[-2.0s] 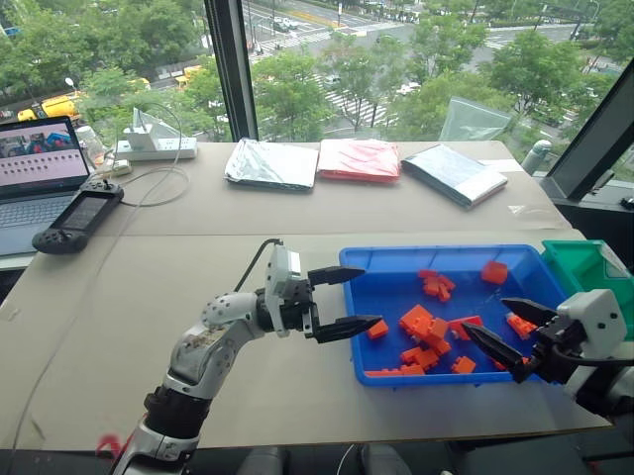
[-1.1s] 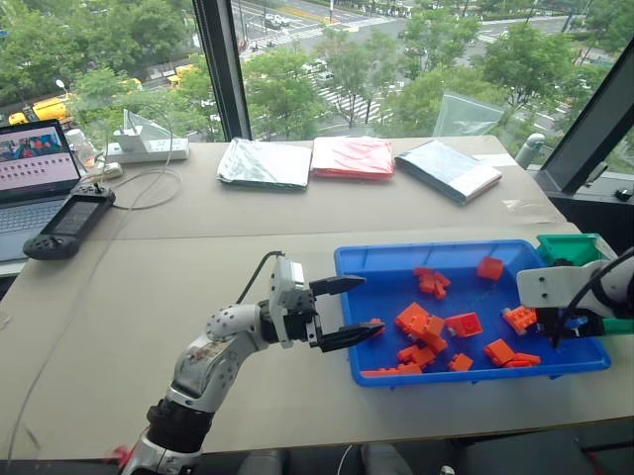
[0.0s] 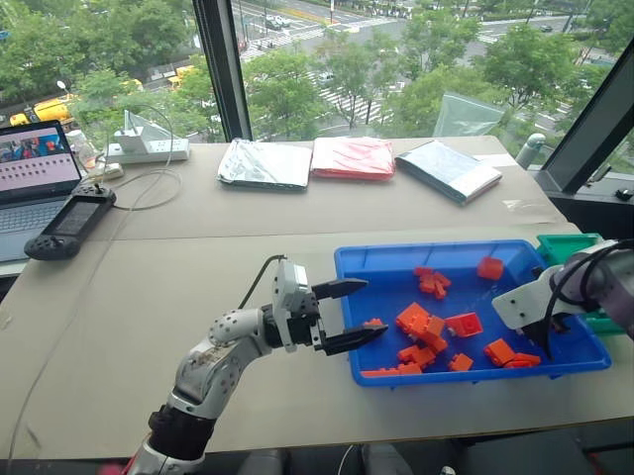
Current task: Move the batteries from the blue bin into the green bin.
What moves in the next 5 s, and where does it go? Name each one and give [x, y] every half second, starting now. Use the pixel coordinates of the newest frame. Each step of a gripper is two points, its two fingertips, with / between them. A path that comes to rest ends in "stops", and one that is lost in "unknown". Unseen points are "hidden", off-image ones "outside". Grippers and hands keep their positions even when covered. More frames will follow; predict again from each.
orange studded block: hidden [481, 257] [494, 280] [478, 285] [474, 286] stops
gray battery: hidden [516, 323] [516, 323] [515, 322] [513, 322] [513, 322] [513, 322] [513, 321] [534, 308] [612, 269] [597, 308]
right gripper: [515, 328]/[516, 305] [474, 269]/[479, 248] [473, 274]/[492, 251] [490, 290]/[506, 274] [506, 319]/[515, 309] [507, 322]/[515, 315] [503, 327]/[522, 310] [502, 325]/[519, 311] [526, 310]/[535, 303] [610, 262]/[616, 253] [579, 275]/[594, 254]

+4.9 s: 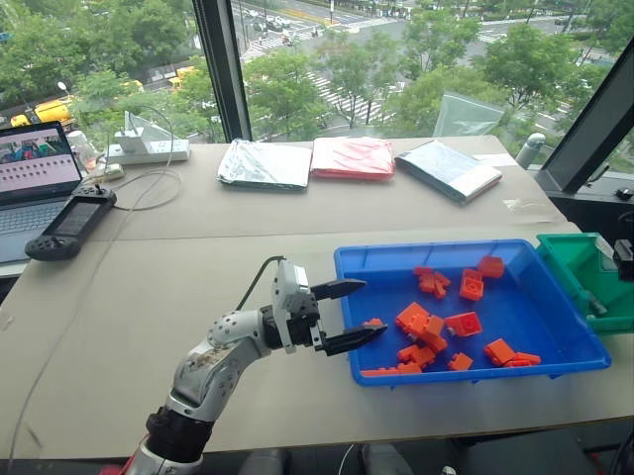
red-orange square block: [465, 325] [465, 325] [465, 325] [465, 325] [471, 318] [498, 292] [519, 304] hidden hidden hidden hidden
right gripper: [616, 265]/[624, 245] [464, 307]/[502, 284] [458, 325]/[493, 303] [452, 331]/[482, 310] [457, 325]/[482, 306] [479, 294]/[506, 277] [470, 301]/[506, 275] [456, 322]/[495, 302] [446, 335]/[477, 313] [442, 333]/[468, 313] [447, 332]/[463, 323]

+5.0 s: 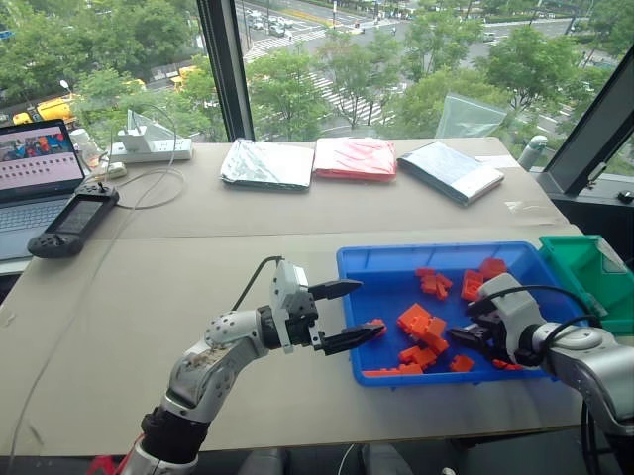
gray battery: [467, 330] [557, 258] [596, 247] [597, 290] [596, 301] [596, 301] [596, 301] [596, 301] hidden [596, 301] [596, 301]
orange block: [428, 328] [428, 328] [428, 328] [428, 328] [428, 328] [428, 328] [429, 324] [447, 306] [502, 288] stops
right gripper: [447, 332]/[463, 323] [534, 257]/[546, 252] [582, 254]/[592, 241] [571, 232]/[587, 213] [457, 321]/[477, 289] [418, 341]/[448, 309] [418, 333]/[443, 305] [438, 312]/[457, 294] [467, 296]/[490, 278] [408, 335]/[435, 306] [408, 335]/[430, 314]

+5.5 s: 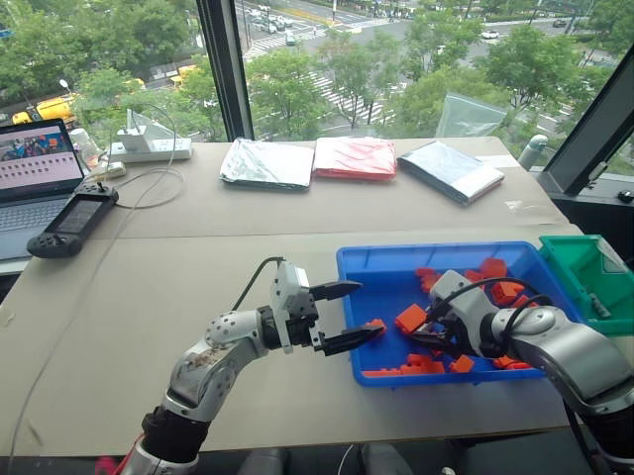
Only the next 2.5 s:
gray battery: [421, 331] [513, 258] [609, 244] [599, 307] hidden [599, 307]
right gripper: [407, 335]/[425, 322] [489, 264]/[509, 251] [599, 245]/[607, 235] [600, 240]/[622, 228] [444, 296]/[473, 267] [431, 323]/[456, 284]

